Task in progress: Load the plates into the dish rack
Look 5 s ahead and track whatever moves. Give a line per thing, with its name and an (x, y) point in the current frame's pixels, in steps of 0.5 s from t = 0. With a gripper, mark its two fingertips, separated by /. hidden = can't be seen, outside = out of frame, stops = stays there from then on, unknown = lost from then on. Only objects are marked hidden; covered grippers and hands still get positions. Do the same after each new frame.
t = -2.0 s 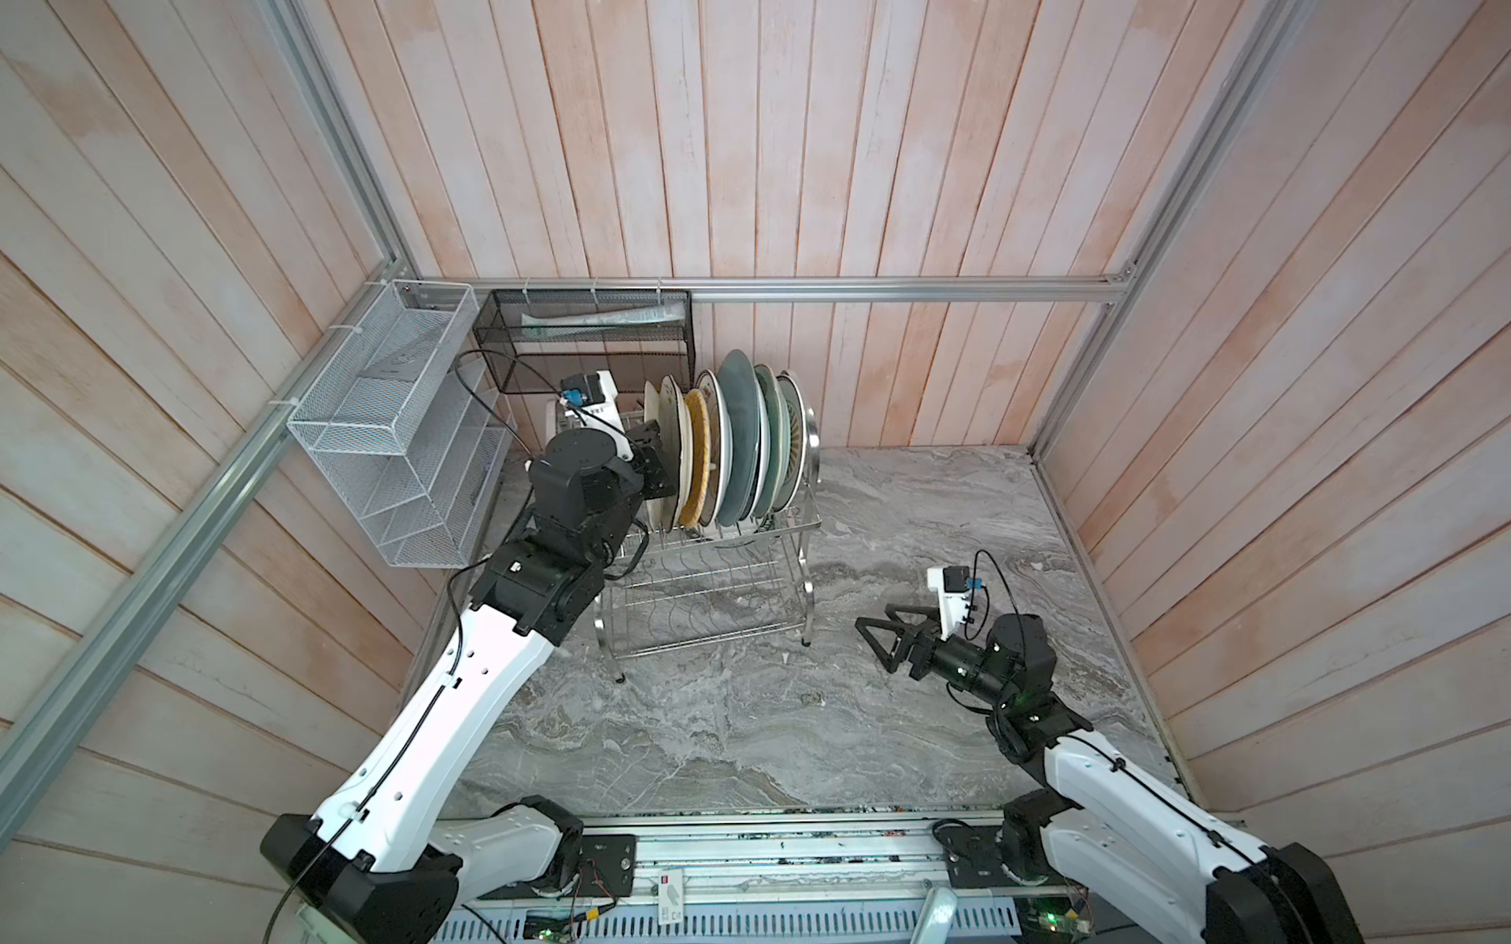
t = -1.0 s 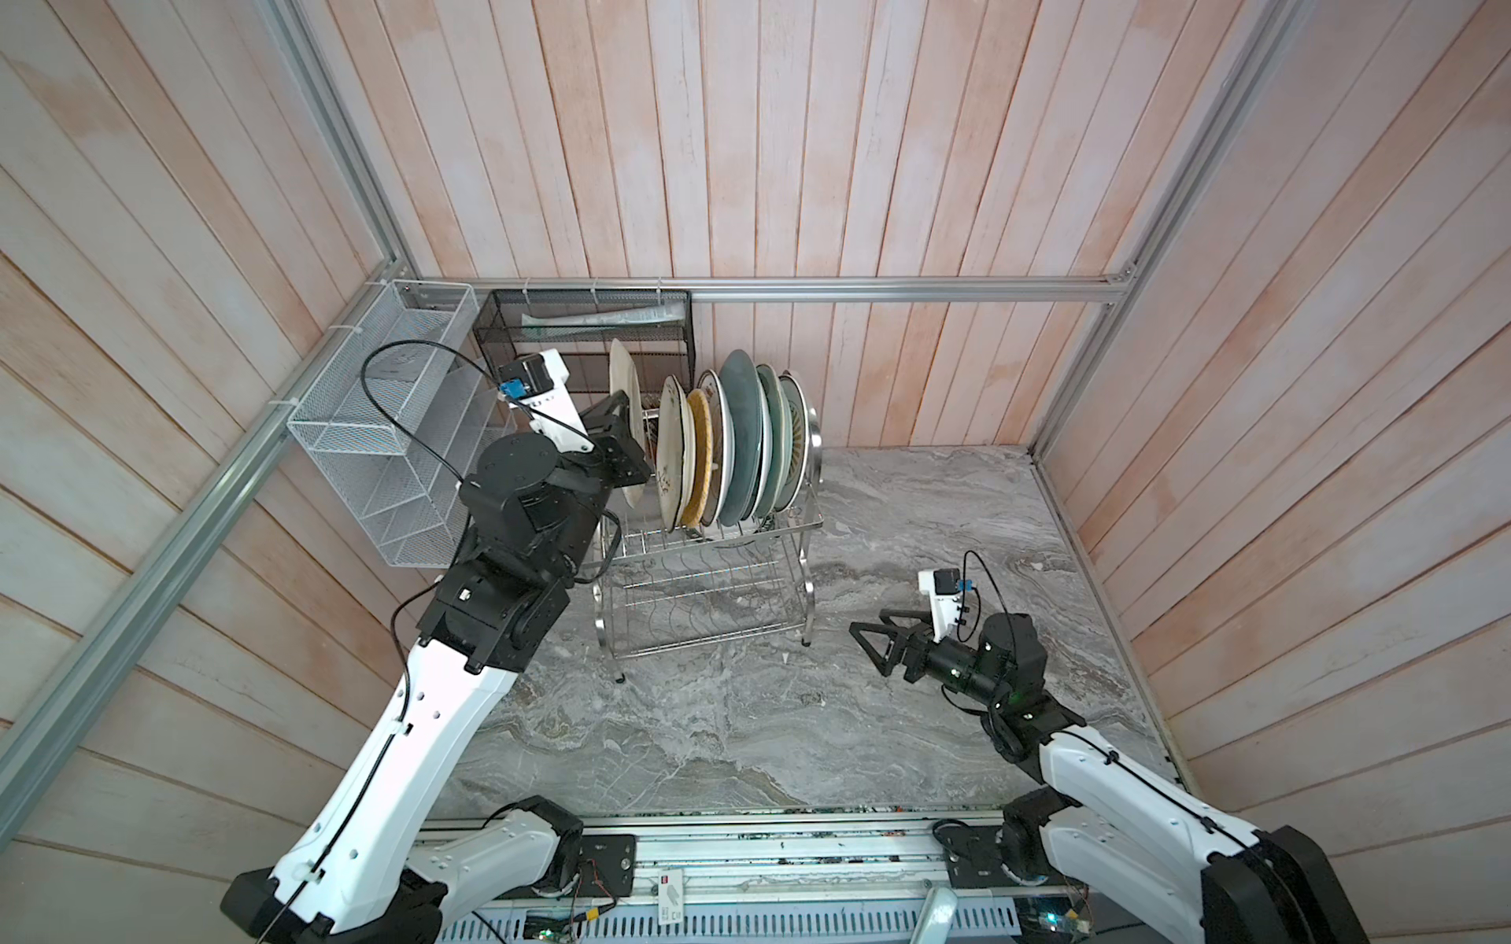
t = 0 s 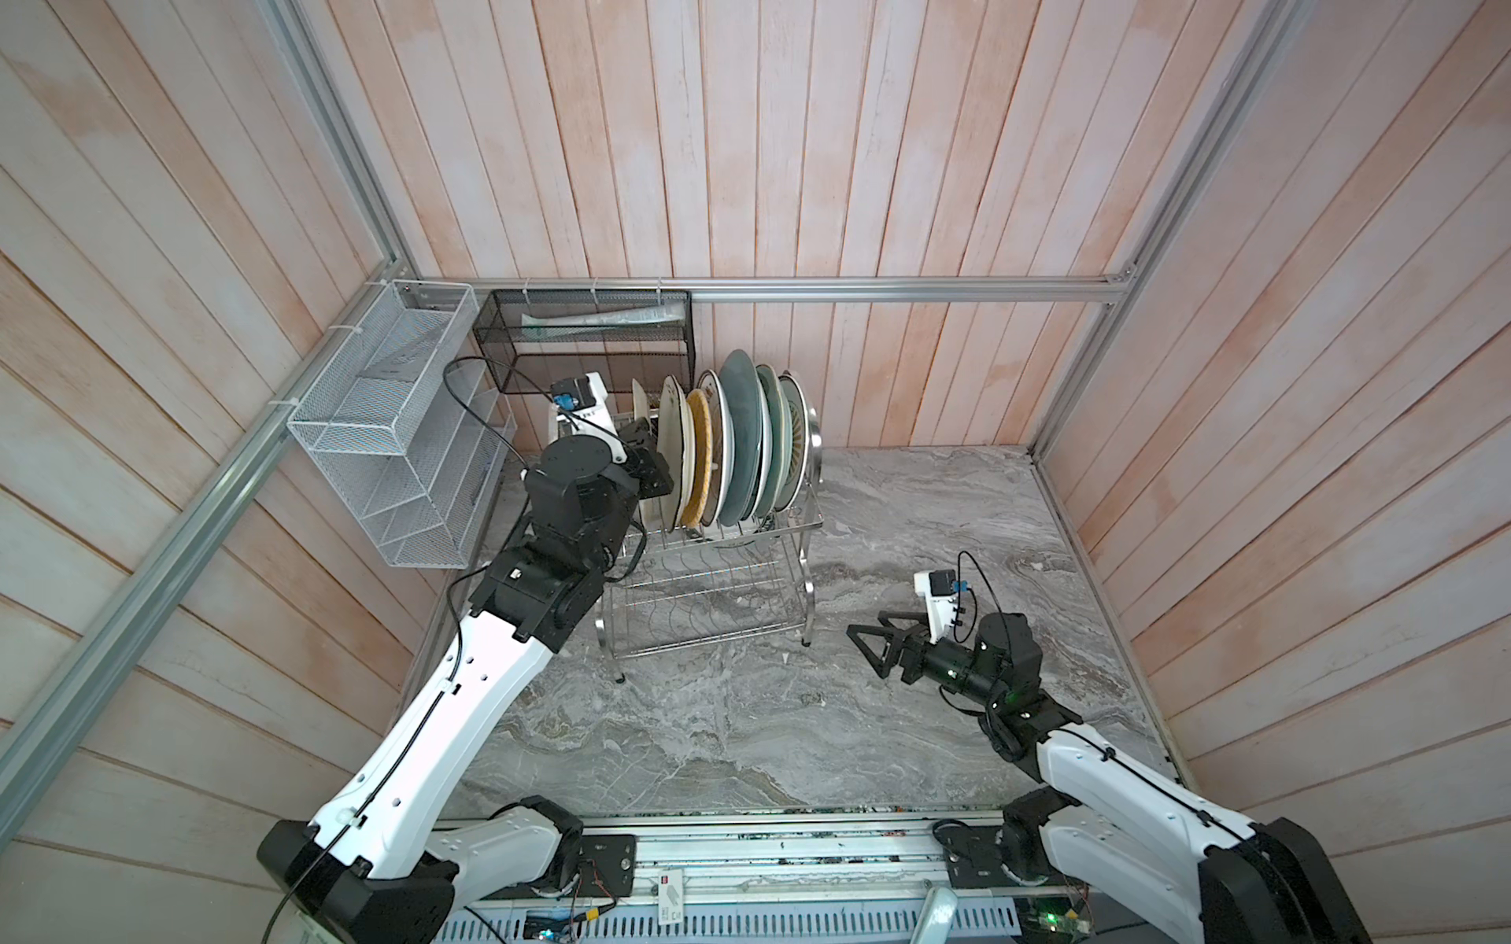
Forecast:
robot's left gripper: (638, 423)/(643, 422) (647, 427)/(654, 426) (641, 433)/(661, 428) (629, 431)/(655, 423) (634, 451)/(659, 454) (662, 489)/(676, 495) (664, 500)/(677, 505) (670, 499)/(674, 501) (660, 490)/(663, 491) (641, 476)/(644, 476) (627, 469)/(629, 469)

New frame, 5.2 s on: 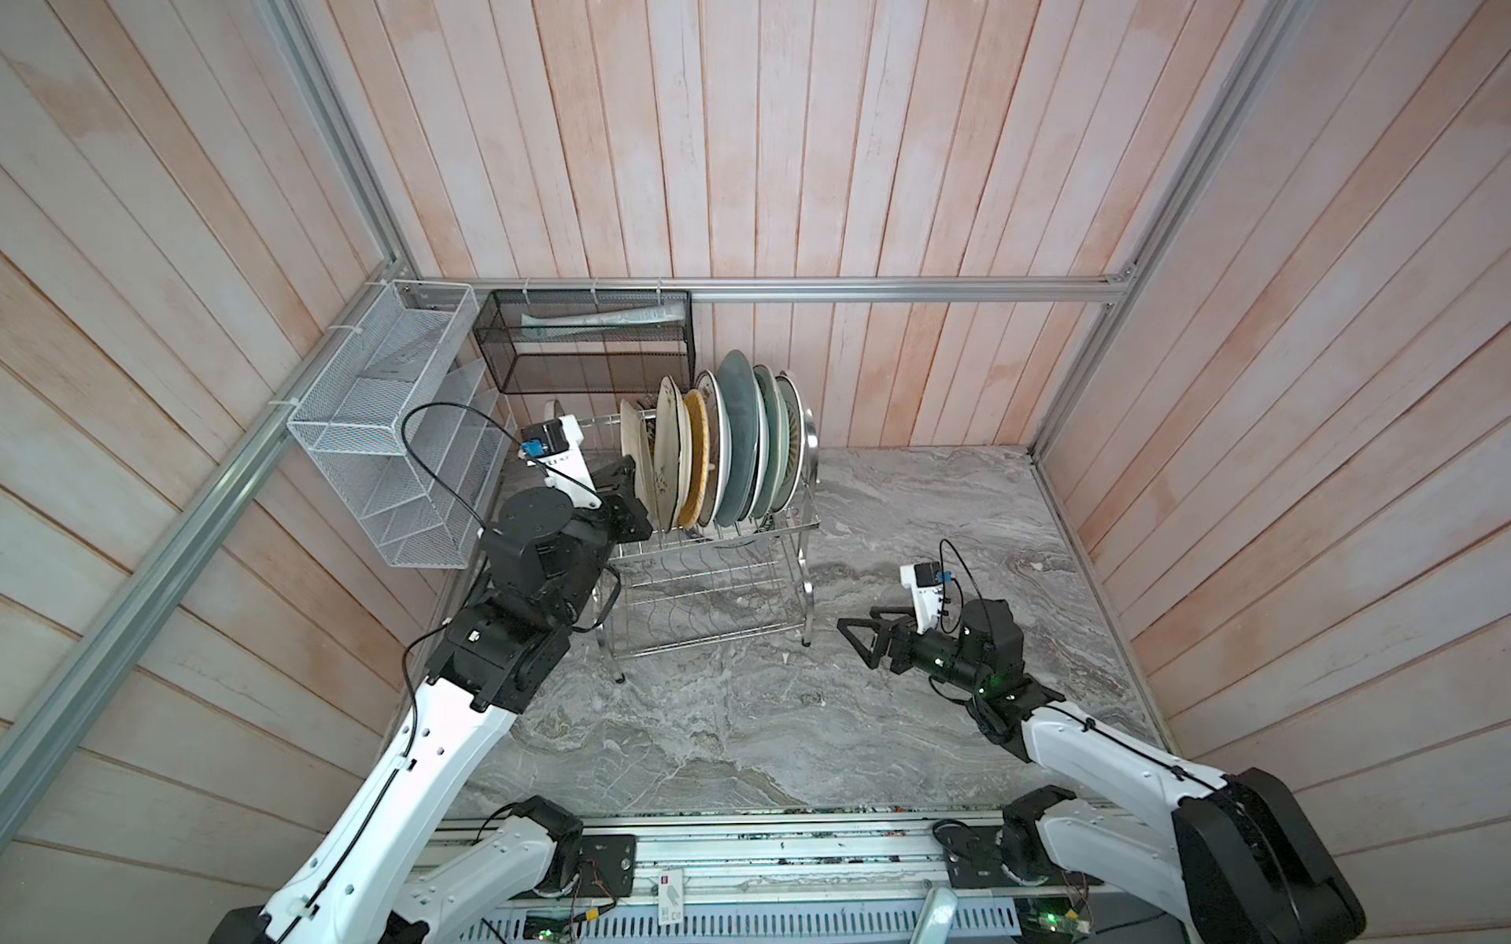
robot's left gripper: (626, 461)/(628, 460) (626, 447)/(628, 447) (634, 452)/(637, 451) (639, 470)/(641, 470) (647, 463)/(652, 463) (640, 469)/(658, 466) (625, 445)/(654, 439) (540, 467)/(616, 460) (610, 603)/(672, 623) (661, 648)/(709, 677) (681, 650)/(723, 685)
robot's right gripper: (841, 621)/(869, 610) (841, 621)/(869, 610) (841, 621)/(869, 610) (841, 622)/(869, 611) (842, 622)/(870, 611) (843, 624)/(870, 612) (843, 624)/(871, 611) (850, 606)/(881, 601) (855, 520)/(883, 537) (813, 492)/(823, 501) (779, 487)/(786, 495)

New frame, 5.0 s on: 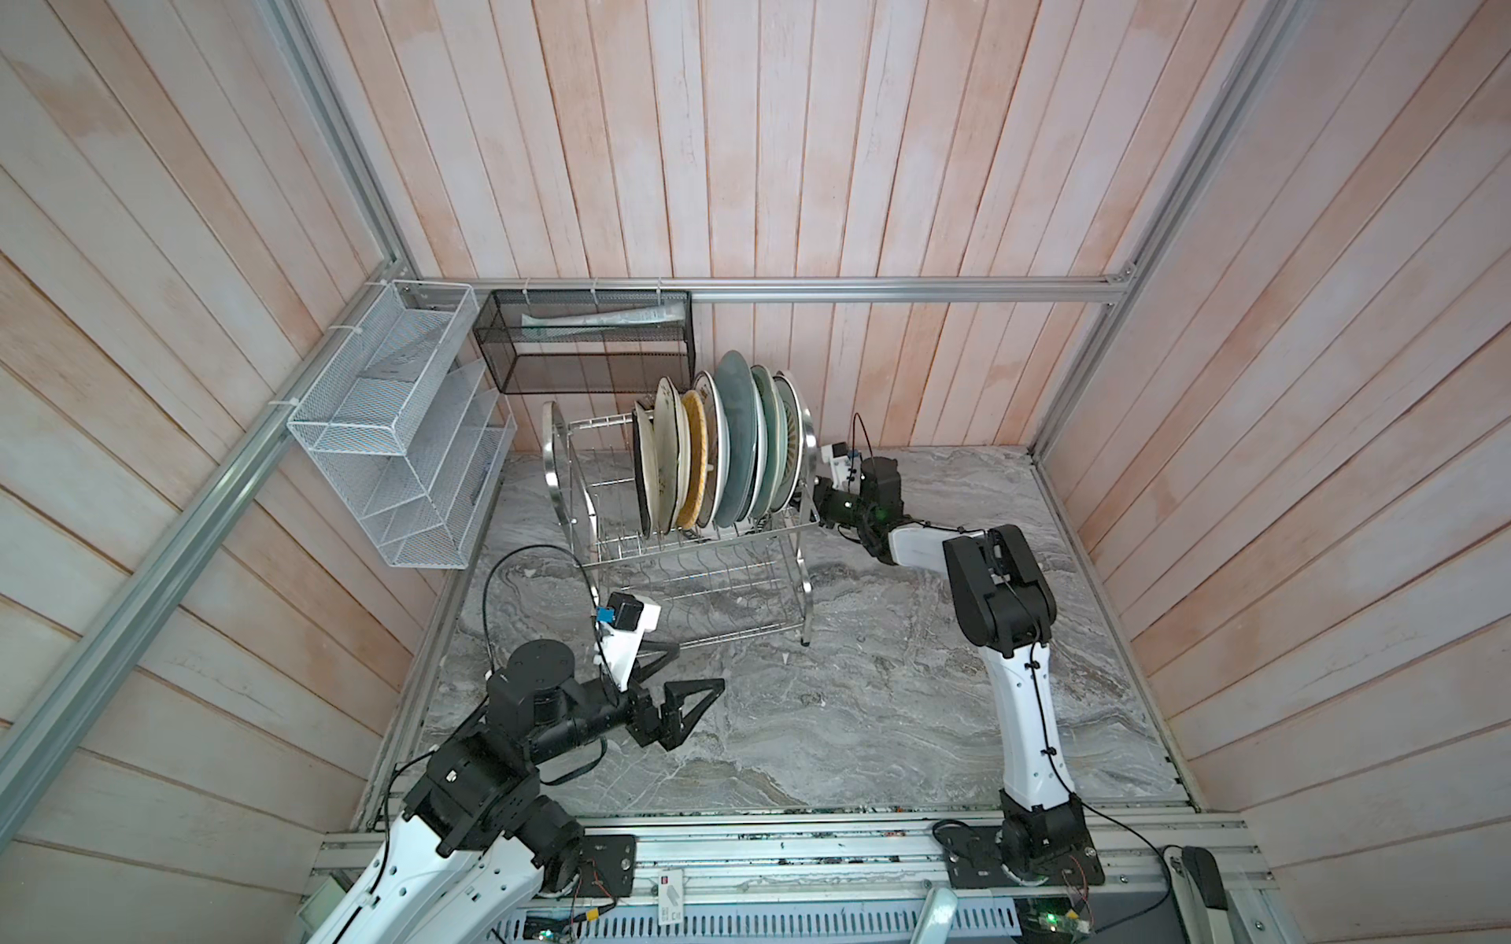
beige plate with dark underside: (645, 470) (645, 470) (626, 488) (614, 501) stops
white plate with green lettered rim: hidden hidden hidden hidden hidden hidden hidden hidden (795, 511) (895, 527) (936, 553)
chrome wire dish rack: (685, 529) (685, 529) (666, 545) (655, 557) stops
robot's left gripper: (681, 650)/(723, 685) (684, 651)/(725, 687) (684, 651)/(725, 687) (683, 651)/(722, 689) (683, 651)/(722, 690) (682, 650)/(721, 690) (681, 649)/(720, 690) (680, 650)/(718, 692) (675, 651)/(713, 694) (699, 636)/(731, 689) (848, 663)/(880, 749)
robot's right gripper: (779, 487)/(786, 495) (769, 483)/(776, 491) (758, 504)/(766, 511) (749, 519)/(759, 526) (762, 513)/(776, 523) (763, 507)/(773, 518) (760, 507)/(764, 512) (769, 506)/(769, 507) (856, 516)/(857, 517) (949, 547)/(949, 549) (995, 578)/(996, 580)

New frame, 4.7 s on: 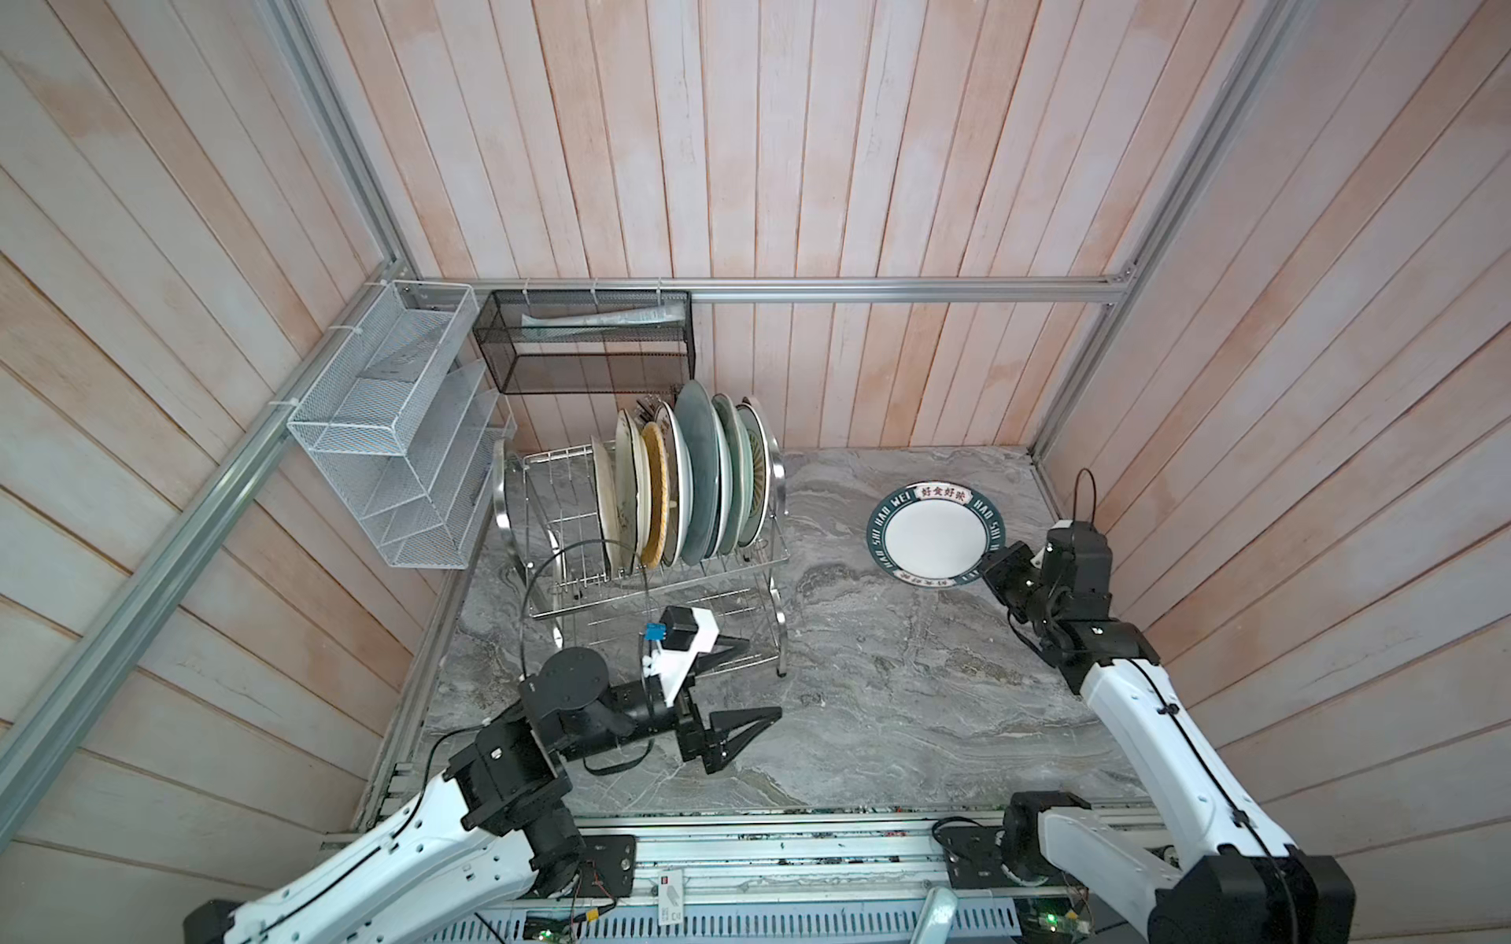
white plate with green lettered rim: (935, 533) (936, 566) (937, 597) (924, 615) (909, 638) (881, 632) (798, 475) (612, 410) (513, 372) (544, 377) (553, 407)
robot's left gripper: (750, 645)/(780, 710) (897, 661)/(928, 746) (955, 643)/(966, 691) (960, 646)/(961, 650) (917, 669)/(919, 673) (858, 690)/(860, 696) (805, 507)/(810, 513) (637, 401)/(644, 403) (532, 417)/(540, 417) (580, 406)/(587, 406) (573, 397)/(579, 396)
robot's right gripper: (986, 552)/(987, 553) (993, 597)/(994, 598) (993, 616)/(994, 618) (1000, 621)/(1001, 623) (984, 552)/(1017, 590) (963, 547)/(996, 569) (924, 574)/(955, 581) (858, 591)/(890, 580) (850, 599)/(881, 586) stops

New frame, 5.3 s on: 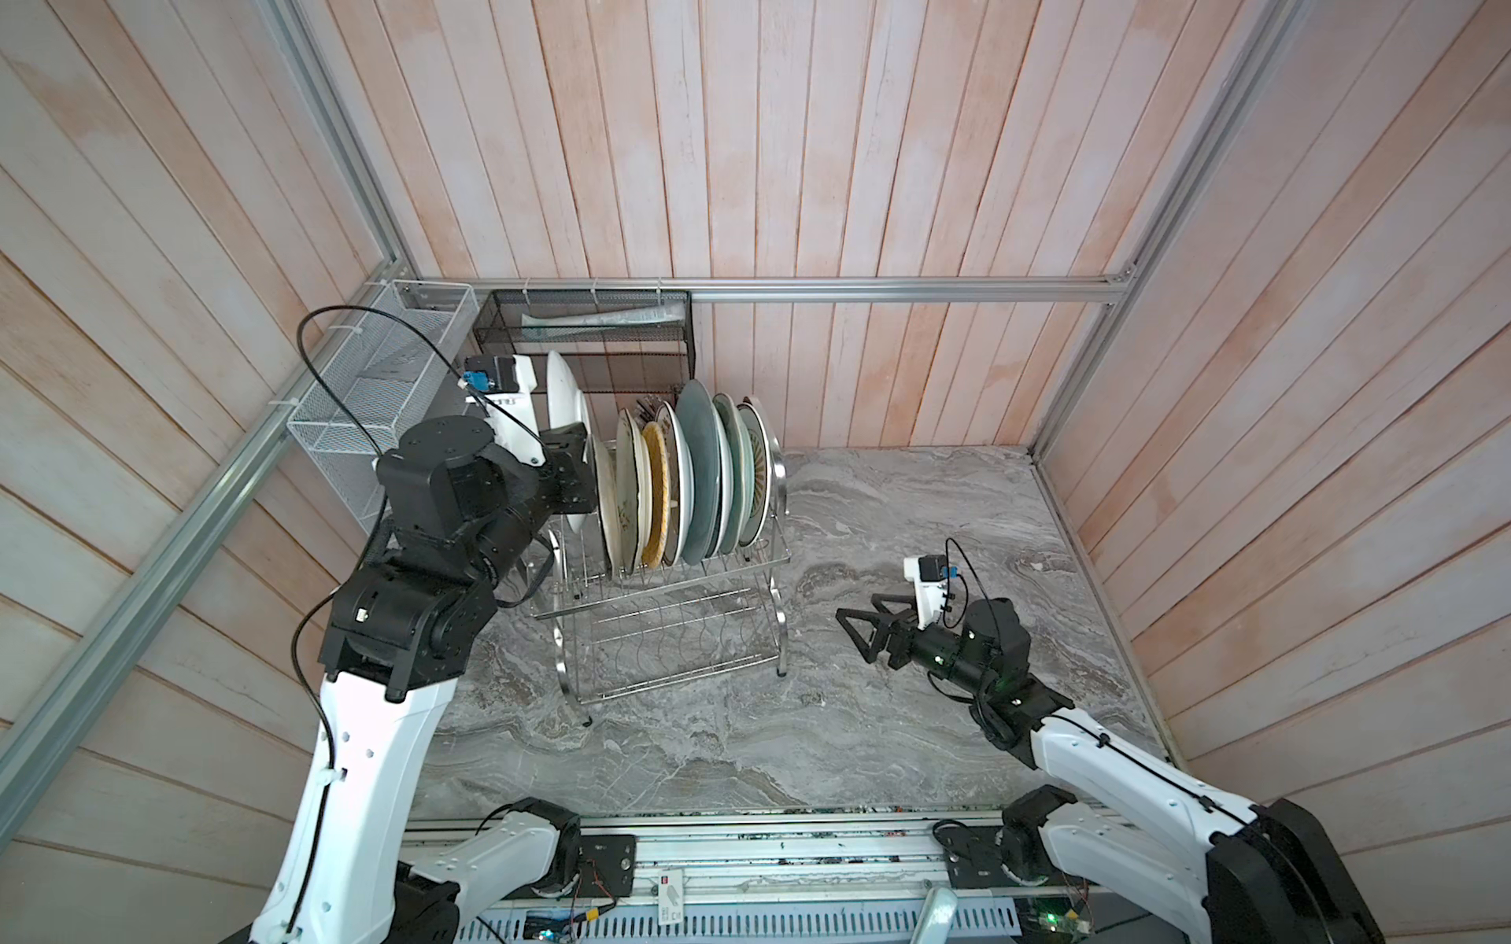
white plate with green lettered rim: (569, 441) (578, 486) (576, 492) (574, 498) (586, 498) (588, 498) (588, 498) (588, 498) (588, 498) (588, 498) (612, 487)
robot's left gripper: (578, 429)/(583, 429) (588, 476)/(592, 475) (582, 483)/(587, 482) (581, 483)/(592, 482) (572, 482)/(599, 478) (530, 458)/(569, 451) (492, 600)/(538, 593) (543, 680)/(582, 659) (550, 682)/(585, 649) (559, 681)/(587, 653) (575, 662)/(591, 652)
robot's right gripper: (839, 611)/(870, 597) (839, 612)/(869, 598) (839, 612)/(869, 598) (838, 612)/(868, 598) (838, 613)/(868, 599) (839, 612)/(869, 598) (832, 614)/(863, 599) (795, 627)/(829, 609) (773, 634)/(805, 617) (765, 616)/(786, 608) (769, 606)/(775, 604)

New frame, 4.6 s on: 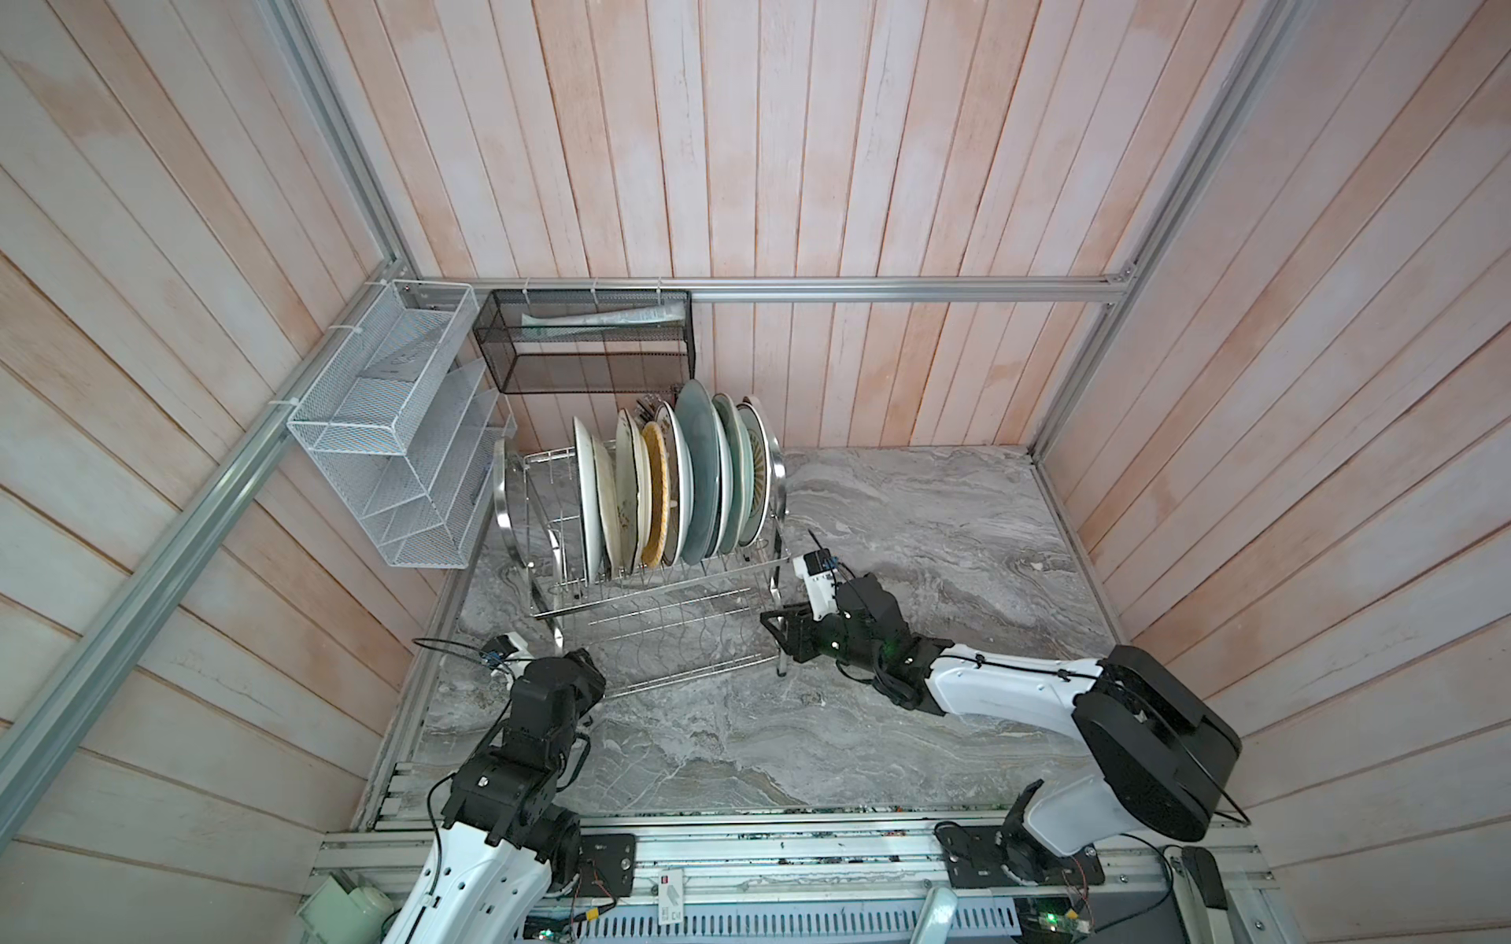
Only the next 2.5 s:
beige plate with dark underside: (607, 505) (636, 491) (648, 487) (652, 486) (656, 486) (666, 486)
white plate with green lettered rim: (588, 498) (617, 484) (631, 478) (636, 477) stops
chrome wire dish rack: (649, 562) (675, 546) (687, 541) (692, 540) stops
robot's left gripper: (559, 677)/(586, 653) (581, 656)/(597, 647) (600, 640)/(643, 619) (548, 634)/(599, 608) (491, 665)/(545, 624) (502, 606)/(557, 576)
robot's right gripper: (761, 613)/(775, 609) (775, 606)/(781, 604) (794, 597)/(822, 590) (824, 579)/(867, 572) (966, 577)/(1020, 594) (988, 587)/(1046, 604)

